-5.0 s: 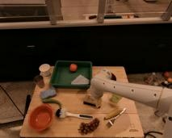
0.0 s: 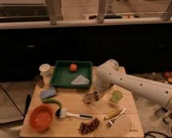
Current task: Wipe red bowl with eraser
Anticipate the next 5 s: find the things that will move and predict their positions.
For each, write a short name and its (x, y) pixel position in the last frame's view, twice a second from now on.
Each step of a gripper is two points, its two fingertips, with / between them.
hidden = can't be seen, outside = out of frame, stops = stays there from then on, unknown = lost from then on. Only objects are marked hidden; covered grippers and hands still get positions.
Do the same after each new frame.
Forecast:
black and grey eraser: (91, 98) (86, 99) (82, 101) (77, 103) (73, 105) (68, 106) (63, 108) (59, 110) (55, 111) (55, 112) (53, 108)
red bowl: (41, 118) (41, 118) (41, 118) (40, 118) (40, 118) (40, 118) (39, 118) (39, 118) (38, 119) (35, 123) (35, 123)
white and black dish brush: (73, 115) (73, 115) (72, 115) (71, 115) (71, 116) (70, 116) (70, 116) (69, 117) (68, 117) stops
robot's right gripper: (96, 95)/(95, 94) (93, 94)/(91, 92) (88, 94)/(86, 93) (80, 97)/(78, 96) (75, 99)/(73, 98) (70, 102)/(68, 101) (66, 104)/(64, 103) (62, 107)/(60, 106) (56, 112)/(53, 111) (56, 111)/(54, 110) (54, 107)/(52, 107)

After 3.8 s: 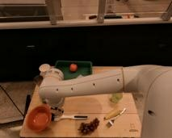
black and grey eraser: (56, 111) (55, 112) (54, 110) (47, 108) (38, 112) (40, 116) (40, 116) (36, 117) (35, 122) (39, 124) (41, 117)
red bowl: (39, 118) (37, 122) (35, 123) stops
robot's right gripper: (58, 110)/(55, 109) (53, 114)/(51, 113) (57, 108)/(54, 107) (49, 107)/(46, 107) (41, 111)/(39, 111) (41, 114)/(38, 115) (43, 114)/(40, 114) (38, 113)/(35, 113) (35, 119)/(32, 119) (41, 120)/(39, 121) (43, 114)/(40, 115)

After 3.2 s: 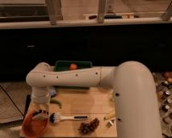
black and grey eraser: (40, 115) (34, 118) (37, 124) (40, 121) (39, 118) (35, 122) (42, 124) (41, 118) (37, 119) (37, 125) (42, 121)
robot's right gripper: (42, 112)/(39, 113) (35, 114)/(33, 115) (37, 120)/(34, 121) (43, 118)/(40, 118) (40, 113)/(37, 114) (36, 119)/(34, 120) (44, 121)/(41, 121) (44, 114)/(42, 115) (36, 115)/(34, 115) (38, 122)/(35, 123) (45, 117)/(42, 118)

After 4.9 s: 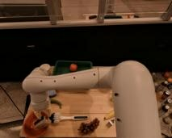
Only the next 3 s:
black and grey eraser: (42, 123) (43, 114) (42, 120) (42, 124) (46, 119) (43, 115) (36, 117)
robot's right gripper: (44, 119)/(41, 120) (43, 112)/(40, 113) (36, 117)/(33, 118) (45, 121)/(42, 122) (48, 117)/(46, 118) (42, 111)/(40, 112) (37, 114)/(34, 115)

